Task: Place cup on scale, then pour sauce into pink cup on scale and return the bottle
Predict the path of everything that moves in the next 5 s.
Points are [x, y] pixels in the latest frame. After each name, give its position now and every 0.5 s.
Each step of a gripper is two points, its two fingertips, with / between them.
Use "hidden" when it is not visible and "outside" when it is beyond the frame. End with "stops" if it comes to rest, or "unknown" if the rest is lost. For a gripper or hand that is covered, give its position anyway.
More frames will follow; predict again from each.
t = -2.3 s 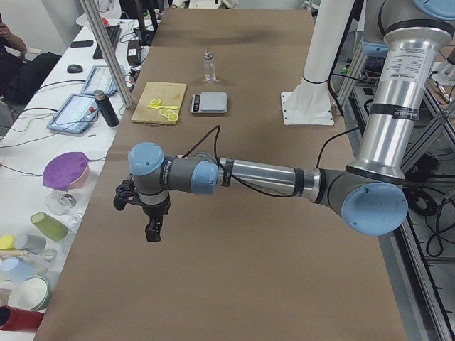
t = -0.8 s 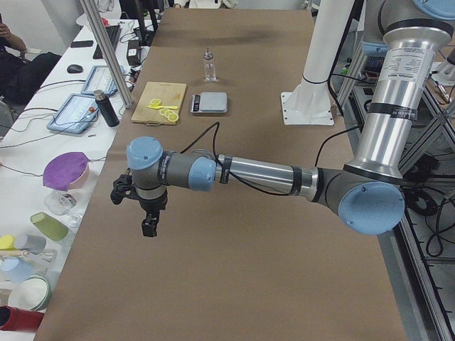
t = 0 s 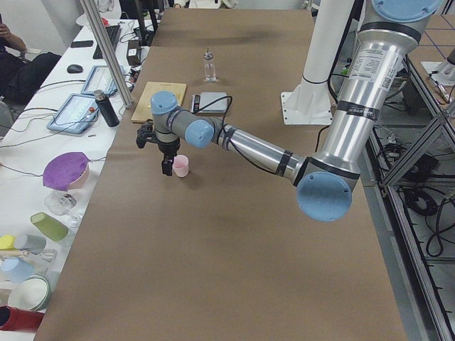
pink cup: [181, 166] [181, 166] [181, 166] [181, 166] [181, 166] [178, 156] [179, 124] [186, 109] [197, 103] [207, 97] [210, 95]
robot's left gripper: [169, 176]/[174, 158] [172, 172]/[175, 155] [173, 174]/[175, 158] [178, 175]/[180, 161] [179, 173]/[180, 168] [177, 162]/[177, 162] [175, 128]/[175, 128] [190, 102]/[190, 101] [201, 94]/[201, 94] [210, 97]/[210, 97] [212, 98]/[210, 94]
robot's right gripper: [218, 3]/outside [217, 2]/outside [217, 2]/outside [217, 2]/outside [217, 2]/outside [216, 2]/outside outside outside [206, 0]/outside [205, 6]/[203, 1] [206, 7]/[203, 1]

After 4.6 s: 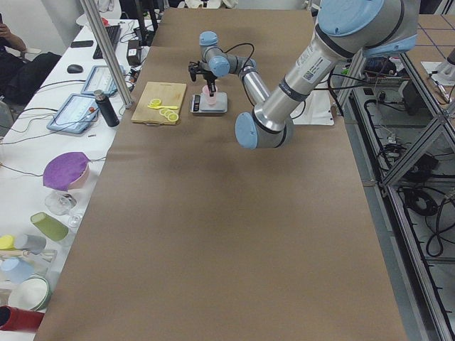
robot's left gripper: [211, 97]/[211, 97] [211, 99]/[209, 91] [201, 112]/[199, 99] [187, 131]/[188, 117] [184, 135]/[186, 121] stops
robot's right gripper: [205, 6]/[203, 1] [207, 8]/[204, 2] [213, 21]/[211, 14] [223, 40]/[220, 34] [226, 57]/[223, 50] [222, 67]/[219, 59] [218, 71]/[216, 63] [214, 71]/[212, 62] [211, 72]/[209, 63] [207, 71]/[205, 64] [202, 68]/[200, 60]

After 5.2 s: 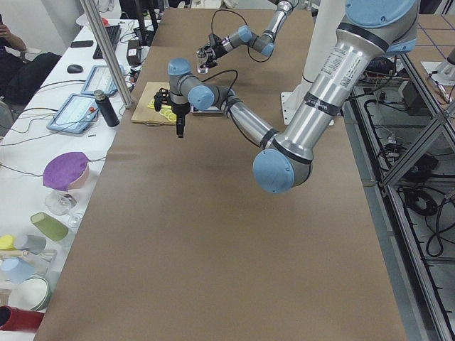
clear glass sauce bottle: [202, 60] [204, 61] [205, 62] [207, 63] [207, 62] [206, 62] [206, 62] [207, 61] [208, 60] stops
robot's left gripper: [181, 138]/[183, 124] [179, 140]/[181, 126] [178, 143]/[180, 129] [178, 147]/[180, 133] [175, 151]/[177, 137] stops
robot's right gripper: [200, 66]/[198, 57] [202, 67]/[199, 56] [206, 68]/[203, 57] [204, 66]/[201, 56] [203, 66]/[200, 56] [203, 64]/[200, 55] [203, 64]/[201, 55] [203, 67]/[201, 56] [203, 69]/[201, 58] [207, 64]/[205, 54] [207, 63]/[207, 55]

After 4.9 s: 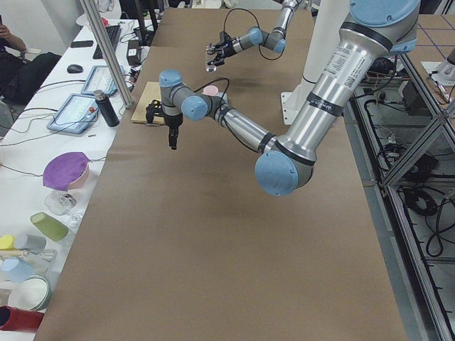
robot's right gripper: [208, 63]/[207, 55] [203, 60]/[204, 53] [203, 62]/[204, 55] [203, 64]/[204, 57] [203, 67]/[204, 60] [202, 65]/[202, 59] [202, 65]/[202, 59] [203, 66]/[203, 59] [204, 66]/[203, 60] [205, 66]/[205, 57] [220, 62]/[218, 53]

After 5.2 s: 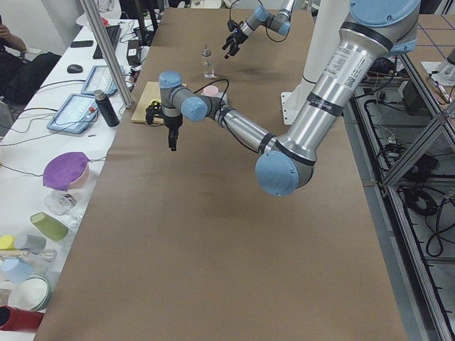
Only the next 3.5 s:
robot's left gripper: [174, 151]/[176, 137] [174, 151]/[177, 137] [158, 160]/[164, 145] [129, 203]/[139, 185] [142, 234]/[148, 211] [156, 240]/[160, 215] stops
robot's right gripper: [225, 57]/[223, 49] [223, 41]/[222, 34] [214, 23]/[213, 15] [219, 16]/[218, 8] [219, 11]/[221, 5] [220, 8]/[222, 3] stops

